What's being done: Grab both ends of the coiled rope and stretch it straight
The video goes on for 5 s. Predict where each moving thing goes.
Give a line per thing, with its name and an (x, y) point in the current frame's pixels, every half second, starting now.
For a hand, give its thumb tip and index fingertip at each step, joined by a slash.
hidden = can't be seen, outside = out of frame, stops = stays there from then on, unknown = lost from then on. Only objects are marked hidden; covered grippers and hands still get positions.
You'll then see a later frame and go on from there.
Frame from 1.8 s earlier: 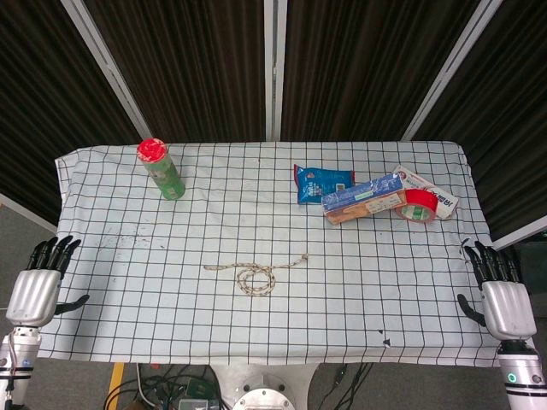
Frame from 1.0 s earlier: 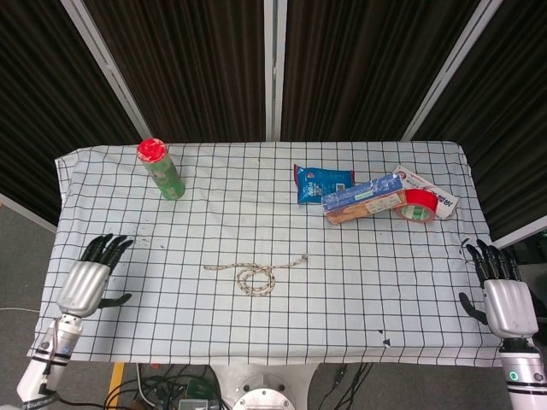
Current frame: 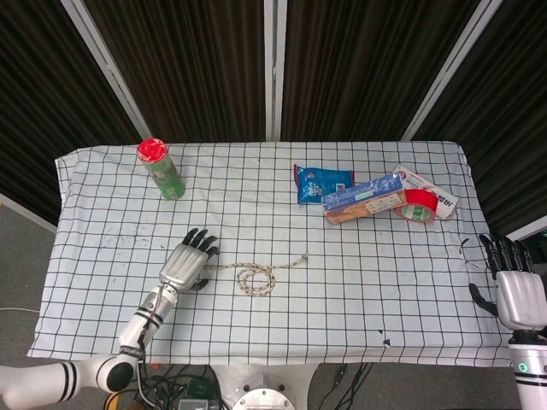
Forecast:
left robot hand: (207, 280)/(218, 252) (214, 278)/(222, 256) (218, 274)/(222, 260) (219, 269)/(221, 262) (220, 267)/(220, 263) (216, 267)/(217, 262) (216, 267)/(217, 262) (213, 266)/(214, 261) (208, 264)/(209, 260) stops
right robot hand: (471, 284)/(480, 235) (473, 282)/(484, 234) (473, 281)/(484, 233) (472, 280)/(485, 233) (471, 279)/(483, 232) (421, 281)/(417, 236) (373, 278)/(365, 245) (331, 274)/(320, 252) (316, 269)/(306, 251) (308, 266)/(297, 250) (303, 263)/(292, 249)

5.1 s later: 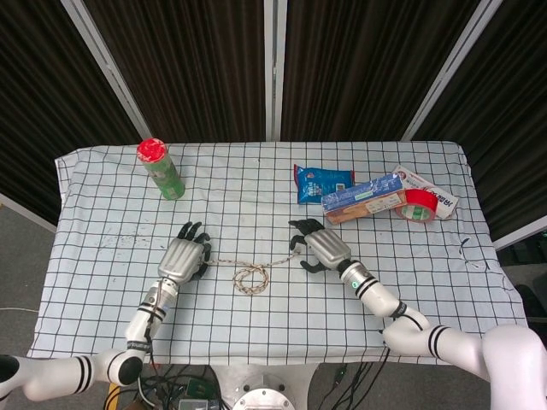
beige braided rope: (250, 273) (250, 273) (250, 273) (250, 273) (249, 271) (248, 269) (257, 270) (268, 263) (273, 265) (273, 269) (273, 270)
left robot hand: (206, 264)/(207, 260) (205, 264)/(206, 260) (204, 264)/(204, 260) (203, 263)/(203, 259) (198, 262)/(199, 257) (180, 257)/(181, 252) (160, 254)/(160, 250) (139, 252)/(139, 248) (137, 256)/(138, 252) (140, 259)/(140, 255) (140, 261)/(141, 255)
right robot hand: (302, 262)/(291, 249) (300, 262)/(293, 252) (298, 260)/(294, 255) (298, 260)/(295, 255) (304, 259)/(301, 255) (320, 265)/(318, 261) (359, 272)/(356, 268) (397, 270)/(396, 266) (410, 276)/(409, 272) (411, 281)/(409, 276) (410, 282)/(410, 273)

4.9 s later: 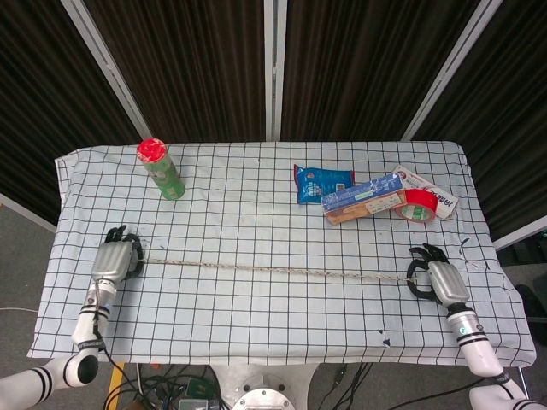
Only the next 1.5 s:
left robot hand: (140, 261)/(141, 257) (141, 259)/(142, 249) (135, 259)/(133, 239) (105, 268)/(97, 225)
right robot hand: (409, 282)/(409, 277) (413, 282)/(414, 257) (422, 285)/(425, 242) (450, 295)/(455, 248)

